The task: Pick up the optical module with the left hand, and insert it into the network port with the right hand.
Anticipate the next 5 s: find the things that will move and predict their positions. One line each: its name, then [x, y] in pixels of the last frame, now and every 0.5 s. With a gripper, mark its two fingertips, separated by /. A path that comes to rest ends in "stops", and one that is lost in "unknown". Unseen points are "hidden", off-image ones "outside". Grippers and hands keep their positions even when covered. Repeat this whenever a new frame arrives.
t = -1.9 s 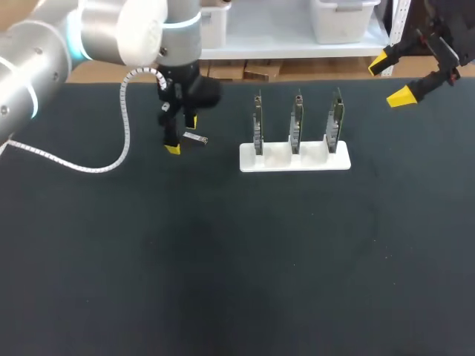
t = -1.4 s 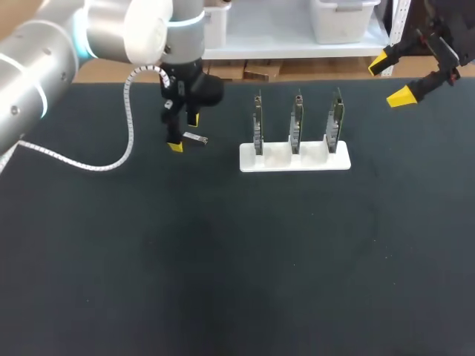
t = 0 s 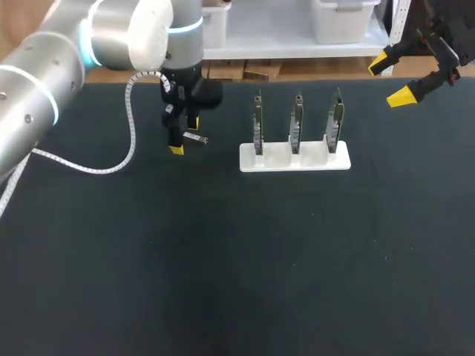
small silver optical module: [195, 138] [195, 138] [195, 138] [195, 138] [196, 138] [202, 133] [209, 112] [211, 91] [209, 75] [211, 80] [228, 84]
robot's left gripper: [194, 129]/[180, 152] [192, 124]/[180, 148] [194, 122]/[182, 146] [193, 124]/[181, 147] [191, 129]/[184, 143] [189, 136]/[188, 139] [198, 119]/[197, 122] [205, 90]/[204, 93] [202, 82]/[200, 85] [204, 94]/[201, 97] [222, 96]/[221, 100]

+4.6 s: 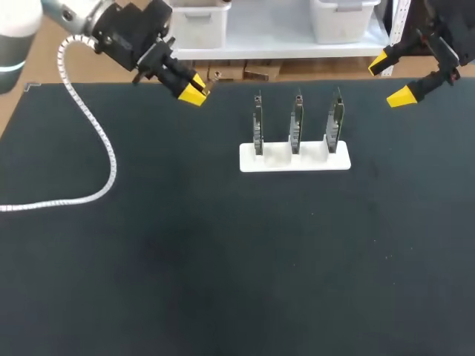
small silver optical module: [212, 82] [232, 85] [255, 80] [277, 76] [296, 73] [298, 74] [298, 74] [303, 71] [322, 68] [340, 71] [355, 76]
robot's left gripper: [206, 95]/[204, 99] [227, 96]/[226, 100] [254, 87]/[254, 92] [269, 74]/[269, 79] [291, 83]/[291, 87] [293, 84]/[292, 89] [293, 84]/[292, 89] [297, 78]/[296, 83] [314, 70]/[314, 76] [335, 80]/[336, 86] [351, 86]/[351, 91]

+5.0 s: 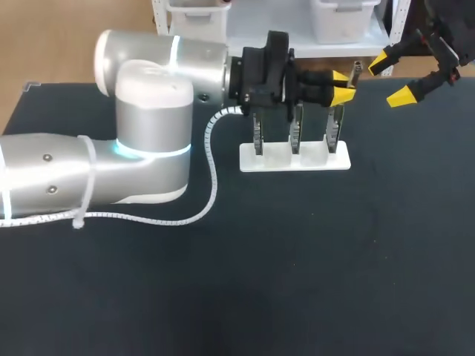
small silver optical module: [355, 76] [359, 77] [351, 73] [350, 70] [353, 69] [351, 68] stops
robot's right gripper: [388, 101]/[371, 72] [388, 101]/[371, 72] [388, 101]/[371, 72] [388, 101]/[371, 72] [388, 101]/[371, 72] [388, 101]/[371, 72] [388, 101]/[371, 72] [388, 101]/[371, 72] [389, 77]/[373, 46] [377, 77]/[362, 45] [369, 79]/[353, 46]

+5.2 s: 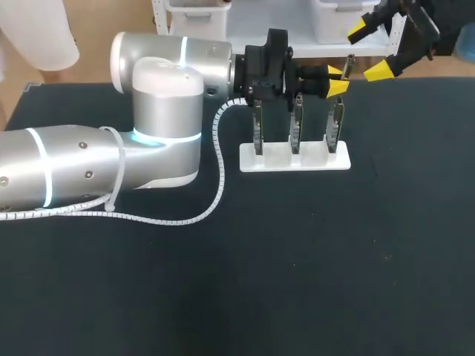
robot's left gripper: [345, 79]/[346, 84] [345, 79]/[346, 84] [345, 79]/[346, 84] [345, 79]/[346, 84] [345, 79]/[346, 84] [345, 79]/[346, 84] [345, 79]/[346, 84] [345, 80]/[346, 85] [345, 81]/[346, 85] [343, 68]/[347, 97] [343, 65]/[348, 100]
robot's right gripper: [365, 75]/[349, 41] [354, 74]/[338, 43] [358, 79]/[344, 45] [355, 77]/[343, 42] [355, 79]/[343, 46] [355, 80]/[343, 47] [355, 79]/[342, 47] [351, 68]/[346, 56] [349, 63]/[347, 58] stops

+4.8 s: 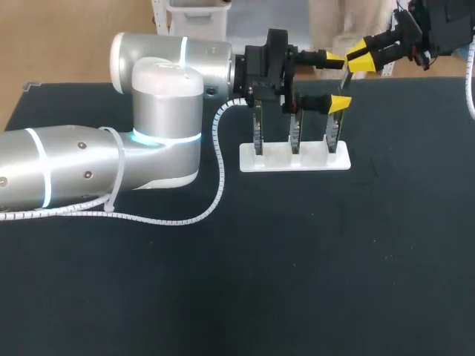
small silver optical module: [348, 73] [348, 73] [348, 73] [348, 73] [348, 74] [346, 74] [345, 82] [345, 88] [345, 87] [342, 85] [341, 85]
robot's left gripper: [343, 65]/[348, 100] [344, 59]/[347, 94] [329, 57]/[331, 90] [311, 60]/[313, 92] stops
robot's right gripper: [349, 65]/[347, 59] [349, 65]/[347, 59] [349, 65]/[347, 59] [349, 65]/[347, 59] [349, 65]/[347, 59] [346, 65]/[343, 60] [345, 75]/[343, 71] [346, 80]/[344, 76] [346, 78]/[343, 73] [342, 76]/[340, 72] [341, 77]/[339, 73]

